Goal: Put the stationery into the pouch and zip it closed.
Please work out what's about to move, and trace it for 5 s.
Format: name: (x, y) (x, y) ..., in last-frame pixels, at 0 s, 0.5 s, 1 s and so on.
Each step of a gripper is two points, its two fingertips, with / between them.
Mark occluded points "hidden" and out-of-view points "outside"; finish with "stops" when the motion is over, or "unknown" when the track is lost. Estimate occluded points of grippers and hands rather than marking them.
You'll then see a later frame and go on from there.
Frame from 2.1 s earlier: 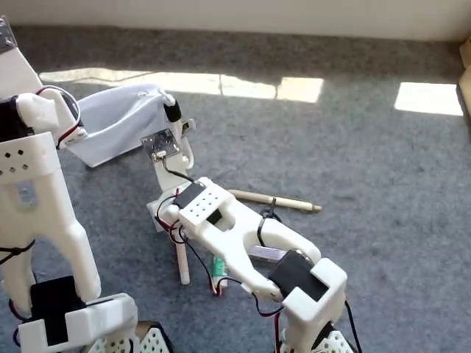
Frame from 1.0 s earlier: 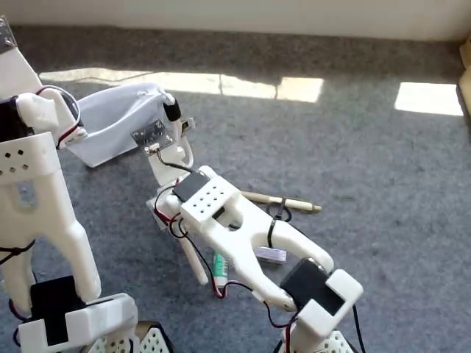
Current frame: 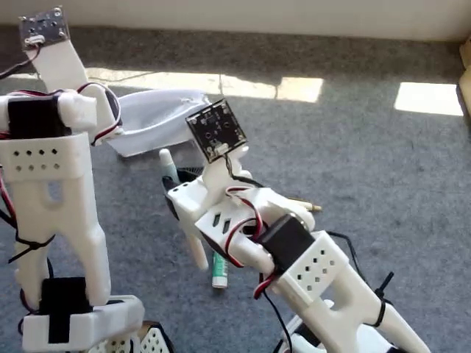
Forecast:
white mesh zipper pouch: (153, 121) (169, 121) (171, 123) (172, 126) (173, 127) (173, 127) (173, 128) (174, 129) (175, 130) (173, 130) (160, 126)
pastel pink and blue pen: (184, 209) (186, 171) (192, 136) (197, 100) (195, 83) (187, 95) (184, 114) (179, 125) (173, 134) (172, 137) hidden
left gripper: (104, 135)/(108, 132) (119, 135)/(124, 132) (120, 137)/(124, 134) (121, 138)/(125, 135) (121, 139)/(126, 136) (122, 139)/(126, 136) (122, 139)/(126, 136) (123, 139)/(127, 136) (123, 140)/(128, 137) (123, 140)/(127, 137) (110, 138)/(114, 135)
right gripper: (164, 177)/(178, 171) (175, 139)/(191, 133) (185, 110)/(202, 105) (196, 80)/(214, 78) (195, 65)/(214, 62) (188, 77)/(205, 74) (191, 95)/(208, 95) (184, 112)/(201, 107) (174, 128)/(192, 116) (186, 133)/(204, 121) (216, 150)/(234, 140)

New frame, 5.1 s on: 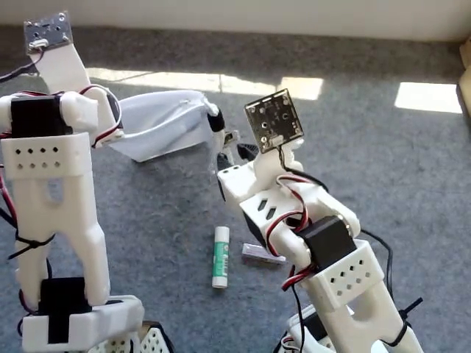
green and white glue stick: (221, 257) (221, 257) (221, 257) (221, 257) (221, 257) (224, 258) (219, 247) (214, 235) (200, 201) (173, 144) (164, 100)
right gripper: (221, 155)/(239, 146) (219, 189)/(239, 180) (216, 215)/(238, 209) (212, 233)/(235, 230) (211, 240)/(234, 238) (216, 242)/(232, 240) (210, 230)/(225, 228) (204, 215)/(221, 212) (188, 178)/(209, 173) (163, 120)/(191, 114) (159, 77)/(190, 73)

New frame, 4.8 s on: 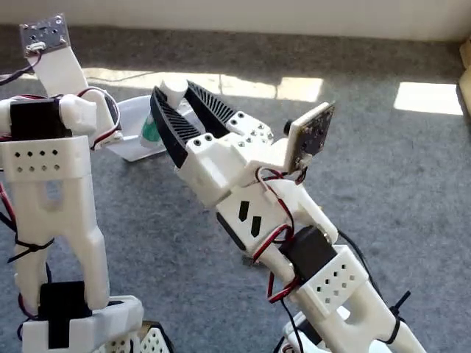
white mesh zipper pouch: (155, 126) (155, 126) (155, 126) (155, 126) (156, 126) (157, 126) (157, 126) (157, 126) (151, 125) (144, 122) (144, 122)
green and white glue stick: (162, 113) (168, 81) (158, 90) (160, 101) (155, 113) (149, 130) (149, 130) (149, 130) (145, 129) (140, 127) (140, 127)
left gripper: (105, 139)/(110, 136) (106, 138)/(110, 135) (106, 138)/(110, 135) (106, 138)/(110, 135) (106, 138)/(110, 135) (106, 138)/(111, 135) (107, 138)/(111, 135) (107, 138)/(111, 135) (101, 138)/(105, 135) (93, 138)/(98, 135) (93, 138)/(98, 135)
right gripper: (155, 88)/(186, 83) (163, 61)/(195, 57) (153, 68)/(179, 65) (154, 79)/(180, 76) (156, 81)/(182, 76) (173, 91)/(199, 83) (214, 115)/(241, 108) (247, 158)/(274, 151) (251, 189)/(273, 177) (246, 206)/(260, 187) (244, 207)/(255, 189)

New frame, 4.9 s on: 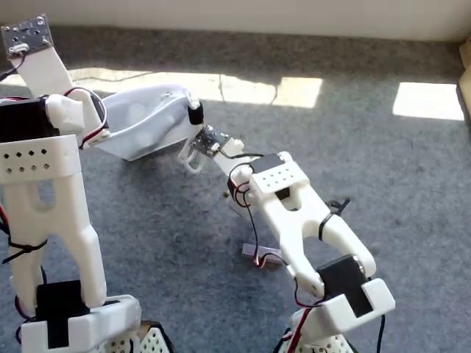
white mesh zipper pouch: (144, 121) (144, 122) (144, 123) (144, 122) (144, 122) (144, 121) (148, 119) (158, 125) (165, 127) (170, 128) (171, 129)
green and white glue stick: (140, 127) (140, 127) (140, 127) (140, 127) (140, 127) (140, 127) (142, 125) (148, 130) (151, 130) stops
beige pen: (273, 201) (270, 203) (268, 205) (266, 208) (265, 211) (264, 214) (261, 216) (254, 214) (231, 187) (200, 132) (183, 90)
left gripper: (93, 138)/(98, 135) (93, 138)/(98, 135) (93, 138)/(98, 135) (94, 138)/(98, 135) (94, 138)/(98, 135) (94, 138)/(99, 135) (100, 138)/(104, 135) (110, 138)/(115, 135) (117, 139)/(122, 136) (122, 141)/(127, 138) (122, 142)/(127, 139)
right gripper: (244, 207)/(256, 188) (244, 207)/(252, 191) (241, 207)/(248, 195) (240, 208)/(246, 197) (239, 208)/(245, 198) (238, 209)/(244, 199) (230, 208)/(236, 199) (219, 202)/(227, 192) (209, 171)/(219, 164) (187, 95)/(202, 92) (183, 55)/(200, 55)

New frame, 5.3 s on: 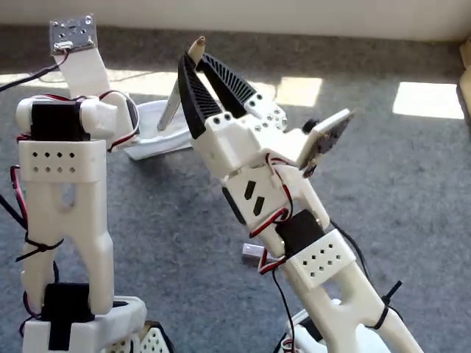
beige pen: (181, 84) (186, 87) (177, 101) (168, 124) (166, 133) (170, 141) (168, 140) stops
right gripper: (185, 54)/(202, 54) (191, 57)/(206, 57) (184, 74)/(198, 76) (171, 92)/(188, 89) (166, 98)/(186, 90) (173, 120)/(194, 112) (210, 153)/(232, 144) (236, 207)/(256, 194) (244, 249)/(260, 232) (248, 259)/(259, 242) (247, 254)/(255, 238)

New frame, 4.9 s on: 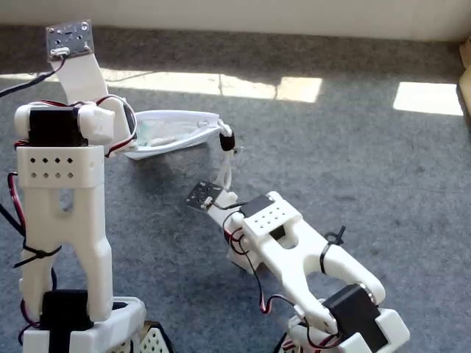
white mesh zipper pouch: (170, 134) (170, 134) (170, 134) (169, 133) (162, 127) (168, 132) stops
purple rectangular eraser: hidden hidden hidden (224, 180) (197, 141) (192, 126) (180, 107) (159, 105) (158, 124) (158, 136) (158, 137)
left gripper: (121, 147)/(125, 144) (121, 147)/(125, 144) (121, 147)/(125, 144) (119, 147)/(124, 144) (111, 147)/(116, 144) (119, 147)/(123, 144) stops
right gripper: (249, 260)/(257, 243) (236, 231)/(248, 218) (223, 202)/(238, 193) (207, 171)/(227, 166) (183, 132)/(204, 128) (180, 121)/(202, 116) (165, 101)/(189, 93) (145, 95)/(166, 90) (145, 112)/(166, 101) (166, 128)/(183, 117) (197, 138)/(209, 131)

